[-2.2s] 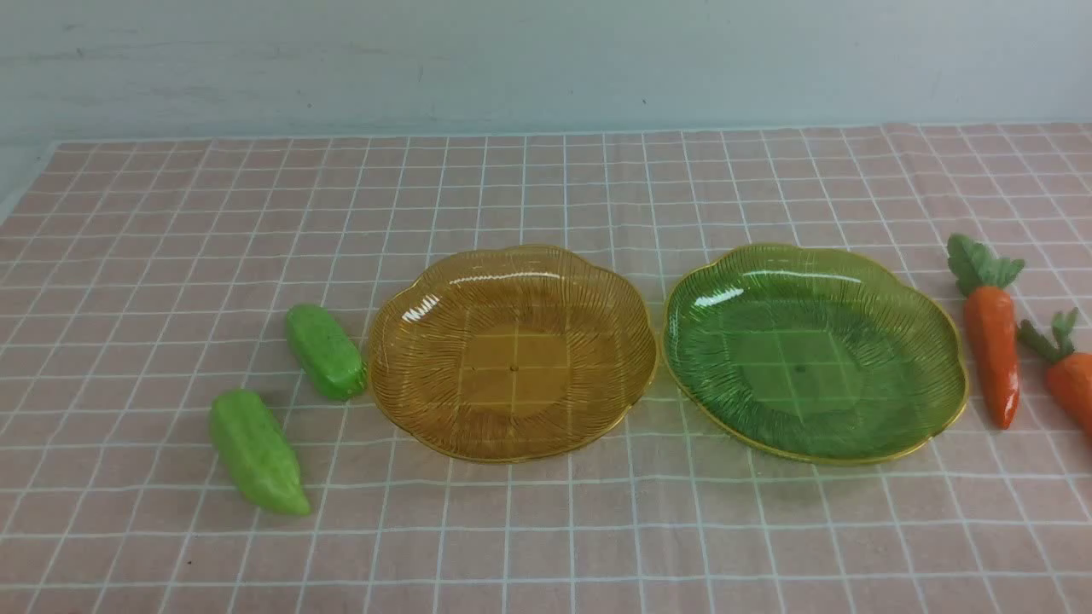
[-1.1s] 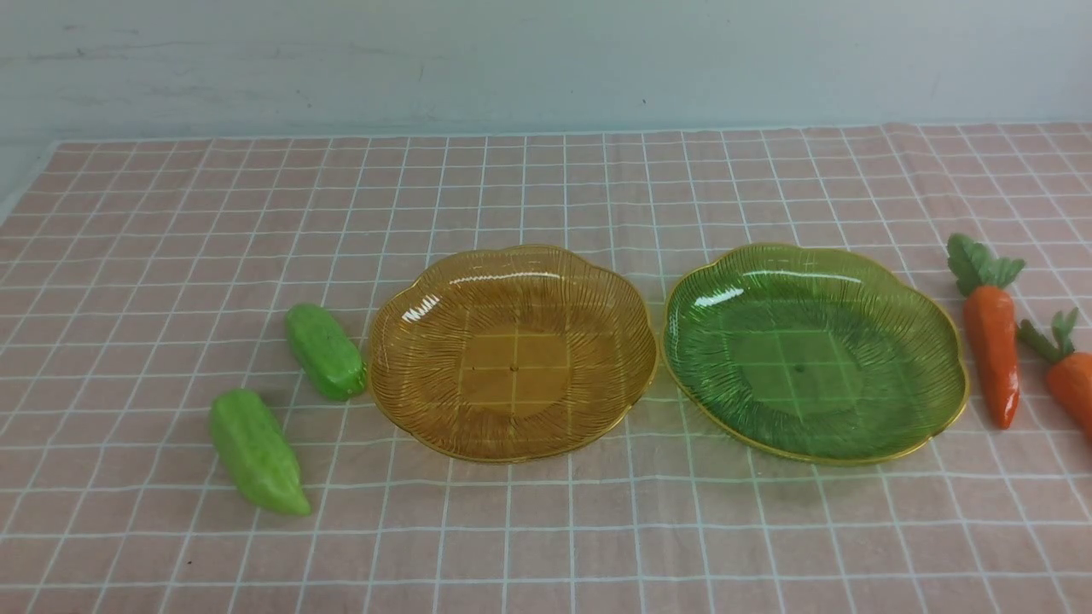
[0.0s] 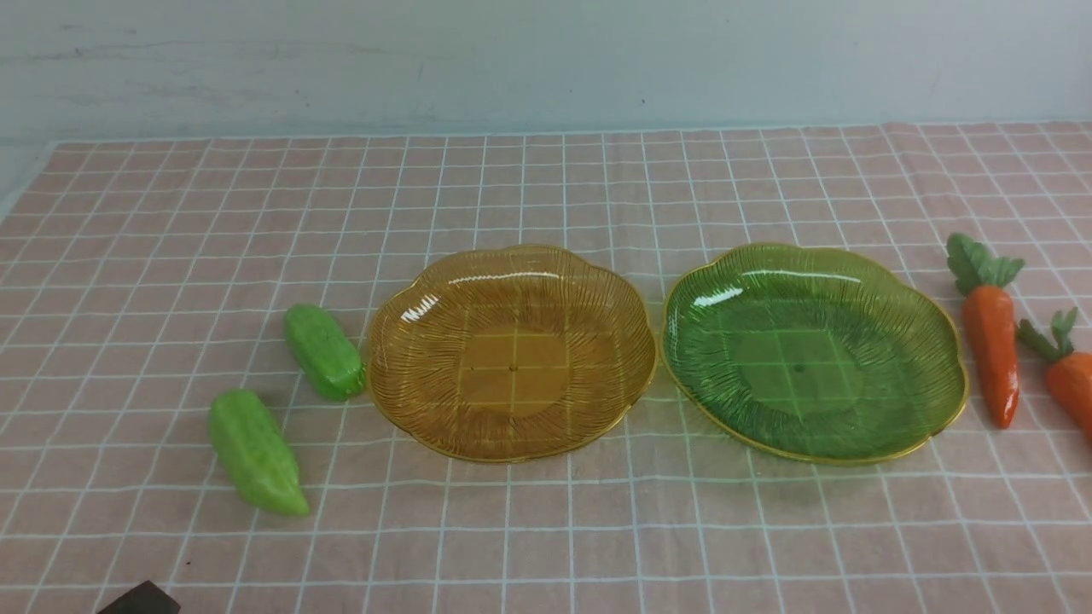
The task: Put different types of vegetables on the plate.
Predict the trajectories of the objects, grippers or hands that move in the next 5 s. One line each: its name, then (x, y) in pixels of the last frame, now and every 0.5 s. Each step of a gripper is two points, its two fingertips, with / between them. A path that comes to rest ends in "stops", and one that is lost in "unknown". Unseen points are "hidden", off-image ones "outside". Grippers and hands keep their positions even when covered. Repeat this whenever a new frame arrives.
orange carrot with leaves: (990, 329) (990, 329) (990, 329) (990, 329) (999, 323) (971, 309) (793, 296) (746, 346) stops
orange carrot with leaves: (1073, 380) (1073, 380) (1073, 380) (1073, 380) (1073, 380) (1073, 380) (1073, 380) (1073, 380) (1074, 381) (1057, 375) (950, 330)
robot's left gripper: (135, 595)/(135, 595) outside outside outside outside outside outside outside outside outside outside
robot's right gripper: outside outside (1075, 344)/(1078, 345) (1007, 312)/(1038, 319) (972, 362)/(1025, 375) (1012, 331)/(1046, 335) (793, 327)/(820, 328) (807, 331)/(880, 326) (1080, 396)/outside (1043, 415)/(1081, 420) (900, 333)/(931, 341)

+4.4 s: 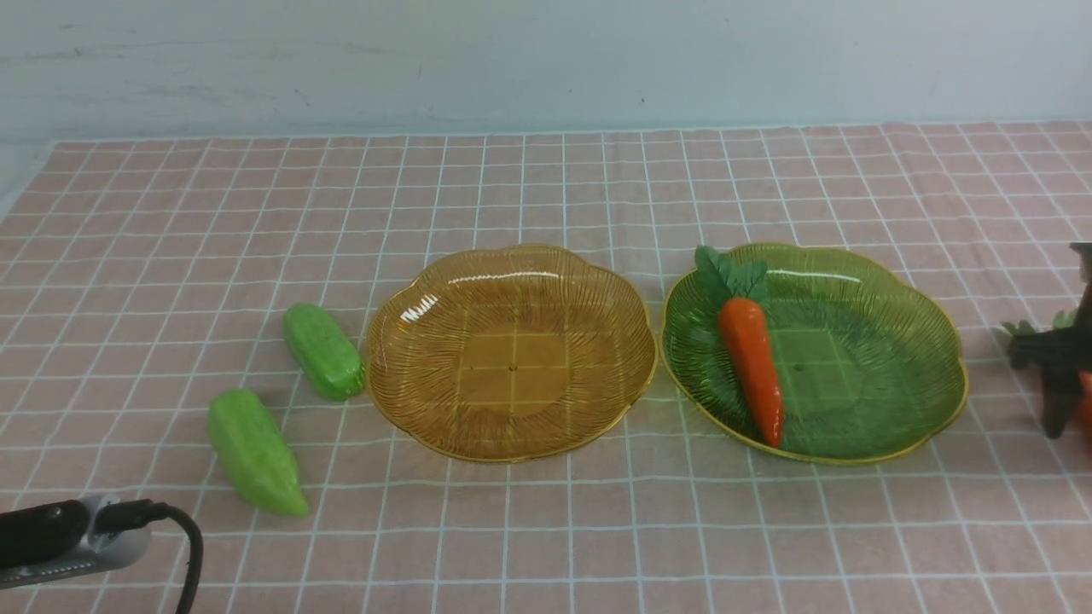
orange carrot with leaves: (1078, 384) (972, 339) (887, 320) (835, 340) (814, 348) stops
pointed green cucumber: (258, 452) (258, 452) (258, 452) (258, 452) (258, 452) (249, 434) (294, 410) (378, 392) (444, 377) stops
short green cucumber: (324, 351) (324, 351) (324, 351) (324, 351) (324, 351) (324, 351) (324, 351) (324, 351) (323, 352) (335, 347) (433, 320)
robot's left gripper: outside outside outside/(160, 601) (205, 444)/(256, 416) (240, 466)/(295, 432) (390, 314)/(432, 303) (300, 271)/(375, 249) (294, 342)/(341, 322) (310, 283)/(346, 272) (478, 299)/(517, 290) (493, 292)/(548, 281)
robot's right gripper: (1055, 439)/outside (941, 322)/(973, 333) (829, 350)/(902, 354) (873, 255)/(921, 259) (876, 257)/(919, 260) (871, 256)/(913, 260) (871, 256)/(913, 259) (870, 256)/(912, 259) (870, 256)/(912, 259) (852, 252)/(893, 258) (885, 253)/(907, 256)

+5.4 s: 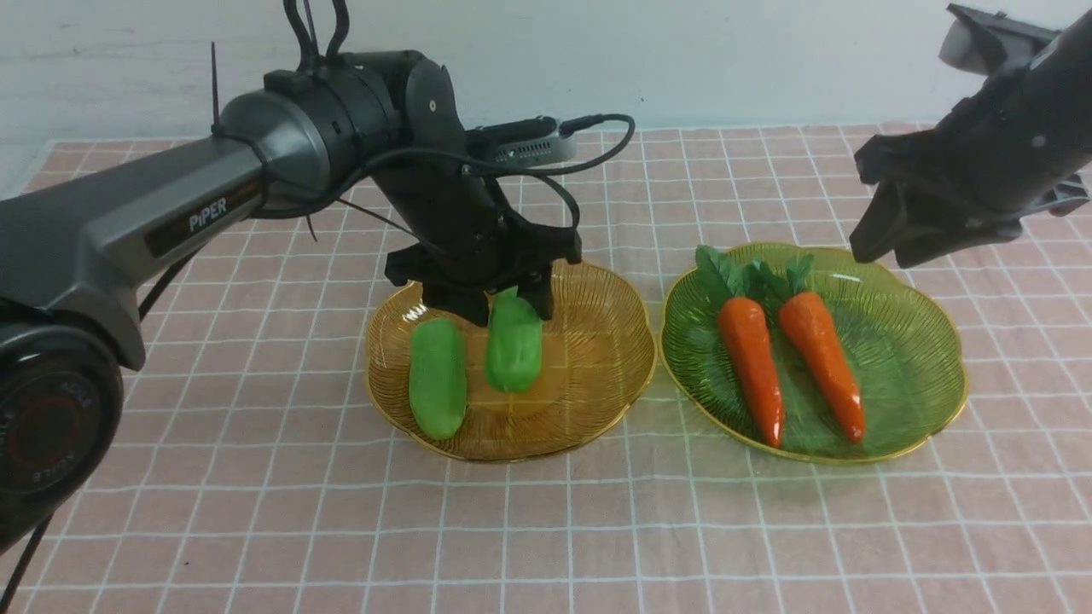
robot's left gripper: (494, 292)/(547, 282) (517, 287)/(523, 286) (520, 289)/(520, 289) (484, 239)/(484, 239) (416, 180)/(416, 180) (330, 96)/(330, 96) (170, 11)/(170, 11) outside (24, 468)/(24, 468) (98, 554)/(98, 554) (78, 595)/(78, 595)
robot's right gripper: (1076, 321)/(1082, 321) outside outside outside outside outside outside outside stops

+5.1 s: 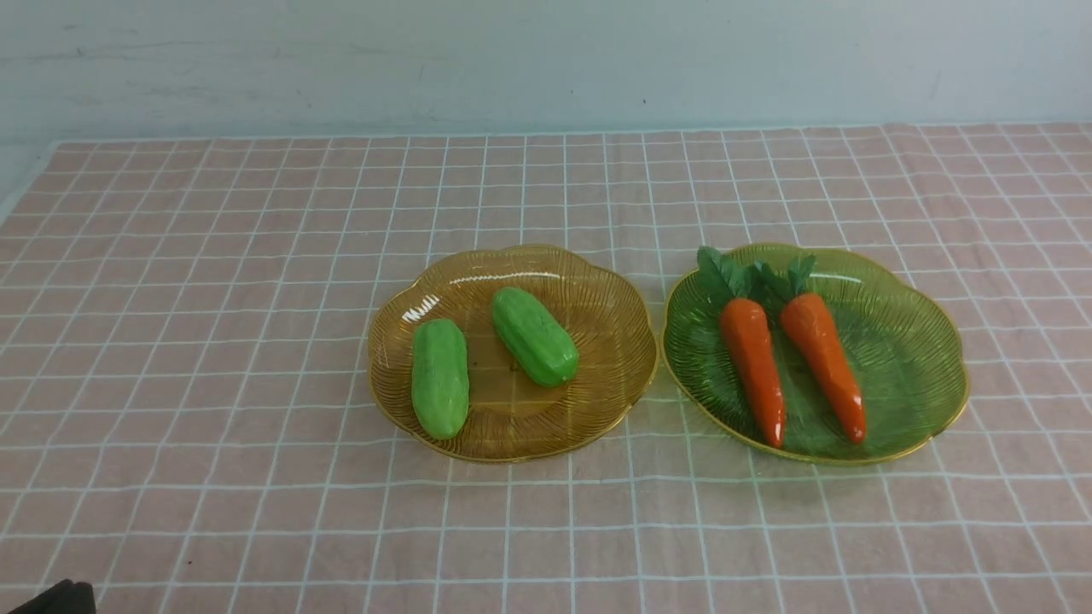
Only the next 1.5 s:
robot's left gripper: (71, 602)/(71, 602) outside stops

